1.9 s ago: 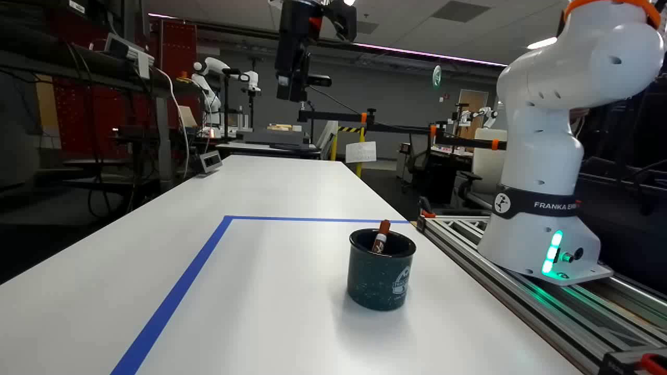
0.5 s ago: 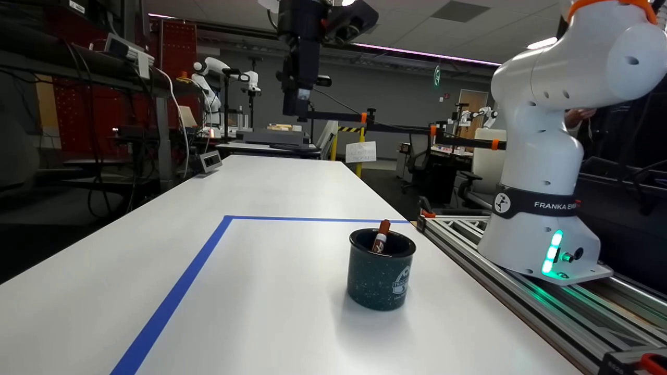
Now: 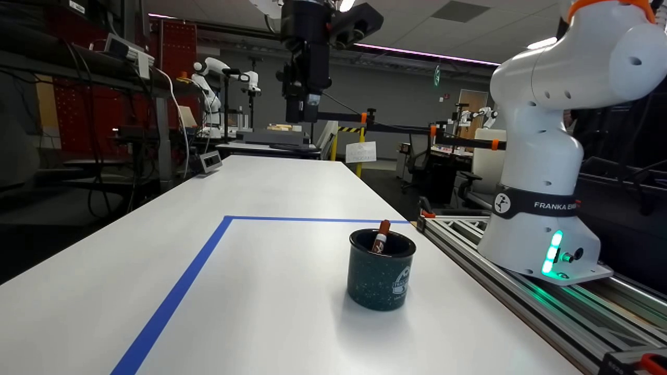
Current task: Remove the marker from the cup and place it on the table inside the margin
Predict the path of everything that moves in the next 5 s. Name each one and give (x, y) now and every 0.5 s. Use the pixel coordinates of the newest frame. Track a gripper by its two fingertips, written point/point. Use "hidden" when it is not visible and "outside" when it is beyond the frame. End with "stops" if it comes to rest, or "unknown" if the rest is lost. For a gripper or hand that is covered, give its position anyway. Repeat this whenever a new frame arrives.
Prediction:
gripper: (292, 124)/(309, 124) (298, 137)/(336, 134) (342, 148)/(387, 140) (360, 169)/(406, 162) (366, 193)/(415, 186) (368, 197)/(418, 190) (369, 205)/(422, 198) (363, 209)/(414, 204) (375, 221)/(402, 219) (369, 234)/(400, 232) (368, 241)/(395, 240)

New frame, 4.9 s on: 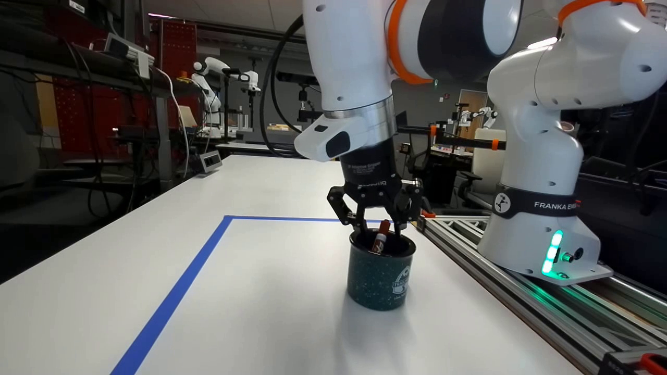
red-capped marker: (376, 252) (376, 252) (379, 254) (382, 253) (374, 219) (365, 184) (328, 166) (303, 189) (308, 225) (318, 244) (328, 256)
gripper: (367, 241)/(397, 240) (371, 242)/(392, 243) (371, 244)/(396, 246) (379, 247)/(390, 248) (386, 231)/(398, 231) (375, 180)/(387, 180) (332, 154)/(341, 156) (305, 180)/(313, 183) (316, 218)/(324, 221) (318, 238)/(326, 240) (309, 236)/(338, 243)

